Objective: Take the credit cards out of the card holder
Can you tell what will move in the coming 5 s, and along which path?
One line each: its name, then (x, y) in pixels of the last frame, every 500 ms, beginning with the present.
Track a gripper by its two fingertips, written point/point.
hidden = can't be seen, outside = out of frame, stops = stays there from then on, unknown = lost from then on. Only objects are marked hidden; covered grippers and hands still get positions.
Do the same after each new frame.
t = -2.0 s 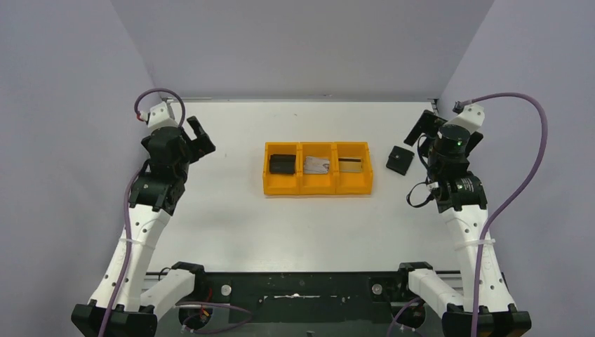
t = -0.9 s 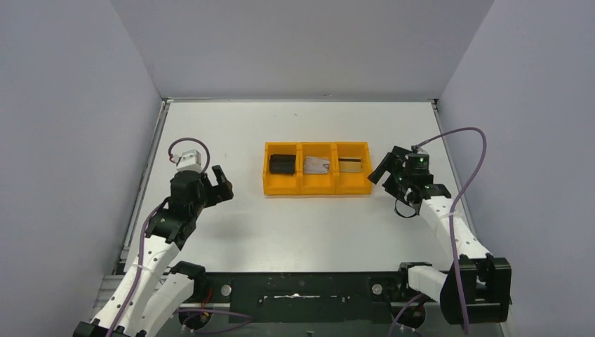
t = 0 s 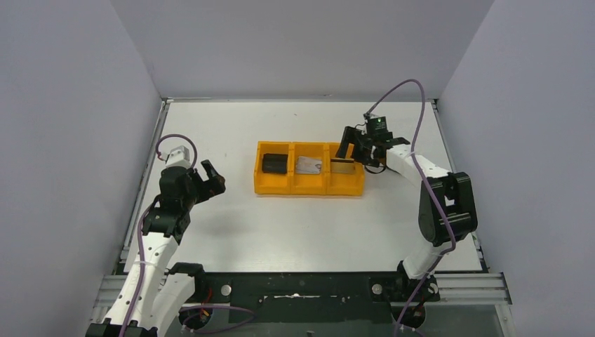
black card holder: (400, 160) (400, 160) (400, 160) (395, 169) (387, 185) (379, 200) (373, 213) (372, 216) (366, 218) (343, 217) (331, 216)
robot's right gripper: (336, 156)/(358, 162) (358, 142)/(383, 150) (403, 143)/(425, 157) (393, 148)/(414, 160) (392, 155)/(408, 164) (375, 185)/(393, 194) (368, 200)/(388, 214) (373, 187)/(394, 198) (366, 201)/(384, 211) (333, 223)/(352, 230) (333, 211)/(356, 213)

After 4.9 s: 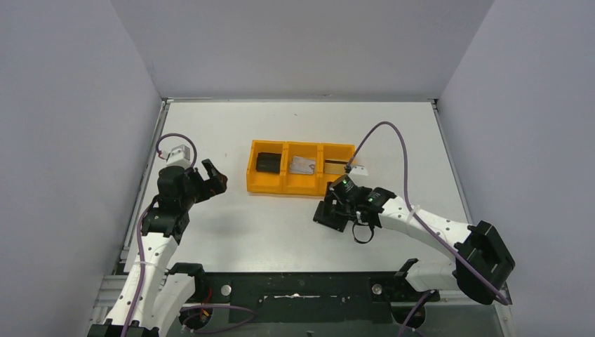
black card holder: (331, 216) (331, 217) (317, 229) (300, 244) (300, 244) (300, 244) hidden hidden hidden (308, 244) (307, 244)
robot's left gripper: (202, 185)/(225, 177) (202, 185)/(225, 177) (202, 185)/(226, 178) (203, 186)/(226, 178) (202, 185)/(226, 177) (202, 185)/(226, 177) (203, 185)/(226, 178) (218, 182)/(237, 178) (257, 211)/(271, 210) (273, 226)/(287, 225) (281, 235)/(295, 235)
robot's right gripper: (327, 210)/(350, 214) (327, 204)/(350, 205) (313, 218)/(334, 216) (282, 229)/(304, 223) (282, 249)/(302, 231) (293, 231)/(317, 226) (303, 222)/(327, 225) (300, 244)/(318, 246) (302, 241)/(320, 244) (306, 240)/(318, 242) (309, 240)/(316, 241)

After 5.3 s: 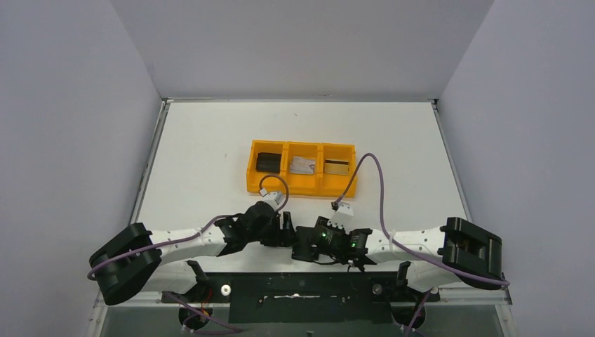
black card holder: (306, 244) (305, 243) (303, 242) (300, 241) (298, 240) (296, 239) (296, 239) (295, 239) (293, 239) (291, 242) (289, 245)
robot's left gripper: (285, 240)/(299, 241) (297, 241)/(300, 241) (296, 238)/(296, 238) (292, 238)/(292, 238) (288, 236)/(288, 236) (289, 235)/(289, 235) (289, 234)/(289, 234) (288, 234)/(289, 234) (286, 235)/(286, 235) stops
robot's right gripper: (309, 239)/(317, 242) (309, 238)/(316, 241) (306, 236)/(318, 240) (304, 235)/(309, 236) (317, 234)/(321, 235) (294, 235)/(308, 237) (305, 233)/(307, 234) (306, 232)/(314, 234) (295, 234)/(301, 235) (293, 237)/(303, 238) (296, 240)/(296, 240)

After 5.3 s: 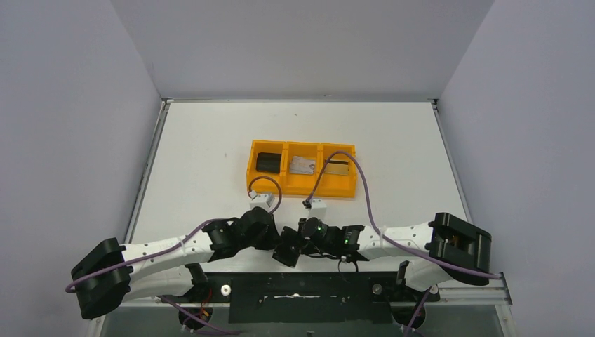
black card holder: (288, 247) (282, 251) (285, 258) (286, 260) (286, 260) (286, 260) (288, 260) (288, 261) (291, 256) (304, 249) (308, 247)
robot's left gripper: (281, 240)/(281, 240) (276, 242)/(276, 242) (274, 229)/(274, 229) (274, 228)/(277, 228) (270, 228)/(278, 227) (264, 227)/(274, 225) (264, 228)/(273, 227) (265, 229)/(273, 228) (264, 228)/(274, 227) (267, 229)/(277, 229) (273, 231)/(282, 230)
robot's right gripper: (293, 245)/(293, 245) (286, 256)/(286, 256) (296, 267)/(297, 267) (302, 252)/(318, 251) (291, 258)/(310, 261) (289, 264)/(301, 266) (296, 264)/(303, 266) (305, 266)/(308, 267) (308, 246)/(308, 247) (323, 241)/(333, 244) (325, 241)/(328, 242)

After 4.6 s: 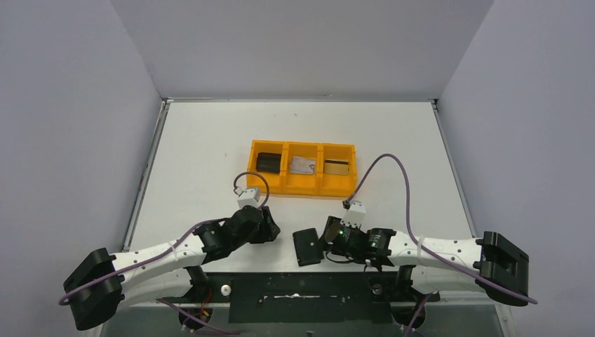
black card holder: (308, 247) (308, 247) (301, 244) (288, 240) (289, 238) (295, 238) stops
robot's left gripper: (269, 230)/(279, 230) (273, 230)/(282, 230) (252, 218)/(264, 216) (240, 219)/(253, 216) (249, 220)/(263, 217) (273, 226)/(286, 227) (281, 234)/(293, 235) (289, 234)/(300, 235) (289, 234)/(300, 235) (288, 231)/(298, 232) (267, 222)/(278, 221)
robot's right gripper: (321, 241)/(332, 243) (325, 241)/(326, 241) (312, 228)/(312, 228) (280, 224)/(281, 224) (318, 233)/(318, 233) (328, 241)/(328, 241) (330, 241)/(331, 241) (328, 240)/(330, 240) (322, 237)/(329, 239) (311, 226)/(315, 227) (306, 236)/(309, 236)

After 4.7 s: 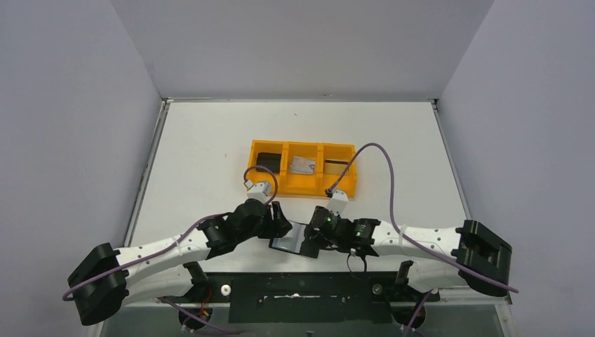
robot's left gripper: (280, 226)/(291, 226) (273, 229)/(284, 228) (279, 237)/(290, 236) (284, 237)/(294, 237) (291, 236)/(298, 237) (297, 237)/(304, 238) (307, 241)/(314, 242) (312, 245)/(320, 247) (300, 231)/(310, 234) (269, 222)/(281, 221) (277, 229)/(289, 228)
robot's right gripper: (306, 231)/(308, 231) (307, 238)/(310, 238) (307, 238)/(310, 239) (307, 238)/(309, 239) (306, 237)/(309, 238) (311, 236)/(315, 238) (322, 226)/(332, 232) (322, 229)/(330, 233) (320, 228)/(326, 231) (297, 226)/(306, 228) (308, 235)/(316, 237)

